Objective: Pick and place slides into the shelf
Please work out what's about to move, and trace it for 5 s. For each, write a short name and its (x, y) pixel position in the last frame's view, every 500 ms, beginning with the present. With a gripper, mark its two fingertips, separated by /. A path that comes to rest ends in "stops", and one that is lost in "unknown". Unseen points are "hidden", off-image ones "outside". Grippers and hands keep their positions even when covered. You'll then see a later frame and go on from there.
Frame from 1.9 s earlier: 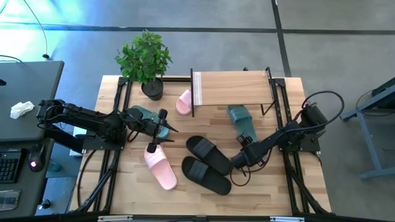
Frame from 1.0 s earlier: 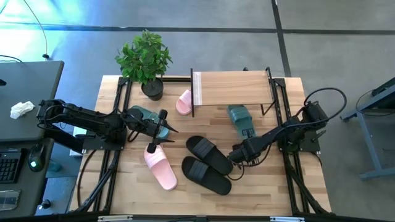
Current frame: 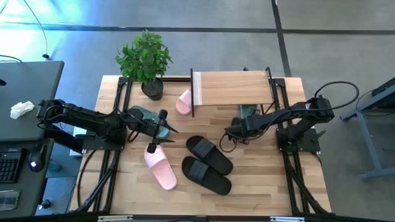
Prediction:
robot's right gripper: (247, 123)/(247, 123) (250, 118)/(250, 118) (254, 120)/(254, 120) (254, 124)/(255, 121) (251, 127)/(253, 121) (249, 137)/(250, 133) (260, 135)/(260, 135) (251, 130)/(251, 130) (248, 128)/(248, 128) (254, 122)/(254, 122) (251, 120)/(251, 120)

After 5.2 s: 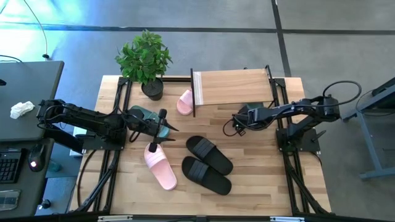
teal slide: (150, 122) (150, 122) (150, 122) (150, 122) (150, 122) (150, 122) (152, 124) (155, 125) (159, 126) (167, 125) (175, 120)
robot's left gripper: (179, 132)/(177, 140) (177, 140)/(173, 147) (164, 122)/(166, 129) (138, 119)/(142, 125) (144, 114)/(148, 118) (148, 120)/(151, 123) (152, 122)/(154, 125) (154, 126)/(154, 126) (157, 131)/(157, 131) (165, 131)/(165, 131) (173, 127)/(173, 127)
robot's right gripper: (248, 121)/(248, 121) (230, 123)/(230, 123) (225, 124)/(225, 124) (224, 128)/(224, 128) (223, 130)/(223, 130) (223, 130)/(223, 130) (223, 131)/(223, 131) (223, 131)/(223, 131) (223, 131)/(223, 131) (216, 126)/(216, 126) (221, 136)/(221, 136)

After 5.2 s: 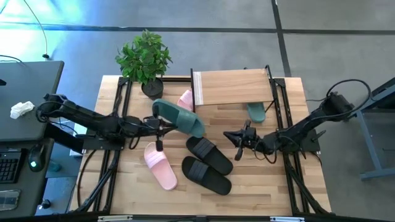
teal slide: (178, 118) (188, 119) (194, 118) (194, 118) (189, 117) (190, 119) (195, 122) (203, 126) (216, 128) (221, 129) (219, 132)
robot's left gripper: (179, 126)/(179, 126) (192, 128)/(192, 128) (196, 128)/(196, 128) (196, 127)/(196, 127) (196, 127)/(196, 127) (196, 130)/(196, 133) (192, 138)/(191, 146) (186, 139)/(184, 146) (181, 147)/(179, 149) (187, 141)/(183, 140) (192, 141)/(188, 140)
robot's right gripper: (223, 133)/(223, 133) (220, 131)/(222, 124) (219, 133)/(221, 125) (218, 130)/(220, 125) (215, 125)/(215, 124) (216, 124)/(216, 124) (219, 127)/(219, 127) (225, 127)/(225, 127) (242, 122)/(242, 122) (248, 114)/(248, 114) (238, 122)/(238, 122)

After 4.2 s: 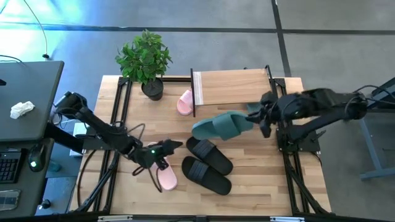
teal slide: (222, 126) (220, 130) (218, 134) (216, 136) (215, 136) (214, 135) (211, 137) (213, 136) (220, 134) (227, 133) (230, 118)
robot's left gripper: (183, 144)/(180, 144) (189, 139)/(185, 138) (193, 143)/(189, 141) (194, 143)/(191, 142) (197, 145)/(194, 143) (197, 146)/(197, 146) (196, 153)/(195, 153) (200, 151)/(199, 152) (219, 155)/(219, 157) (228, 145)/(228, 146) (232, 131)/(232, 133)
robot's right gripper: (246, 118)/(246, 118) (244, 120)/(244, 120) (236, 123)/(236, 123) (235, 125)/(235, 125) (233, 124)/(233, 124) (235, 123)/(235, 123) (238, 117)/(240, 113) (249, 114)/(253, 108) (259, 125)/(263, 120) (259, 135)/(263, 128) (259, 147)/(262, 141)

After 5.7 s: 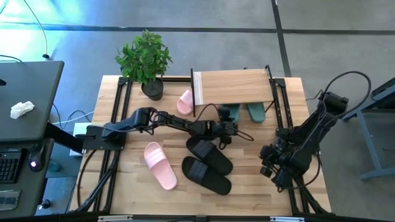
robot's left gripper: (234, 120)/(234, 121) (236, 123)/(236, 125) (237, 129)/(237, 131) (238, 130)/(238, 132) (238, 131)/(237, 133) (238, 132)/(238, 133) (238, 132)/(238, 134) (238, 133)/(238, 135) (236, 132)/(236, 137) (233, 136)/(231, 143) (226, 139)/(223, 146)
robot's right gripper: (259, 156)/(261, 150) (248, 141)/(250, 135) (241, 134)/(244, 128) (236, 135)/(237, 128) (237, 135)/(238, 129) (240, 133)/(241, 127) (238, 135)/(238, 129) (238, 132)/(238, 130) (237, 131)/(237, 131) (239, 131)/(239, 131) (246, 128)/(246, 128)

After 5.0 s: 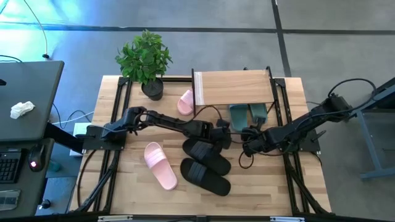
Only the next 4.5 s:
robot's left gripper: (226, 139)/(223, 146) (219, 142)/(217, 146) (219, 140)/(218, 142) (219, 129)/(218, 130) (203, 137)/(203, 137) (202, 142)/(202, 142) (200, 141)/(200, 141) (198, 138)/(198, 139) (198, 146)/(197, 146) (184, 137)/(184, 137)
robot's right gripper: (246, 128)/(246, 128) (247, 128)/(247, 128) (250, 125)/(250, 125) (252, 126)/(252, 126) (245, 134)/(245, 134) (239, 133)/(239, 133) (241, 126)/(241, 126) (231, 126)/(231, 126) (235, 122)/(235, 122) (230, 126)/(230, 126)

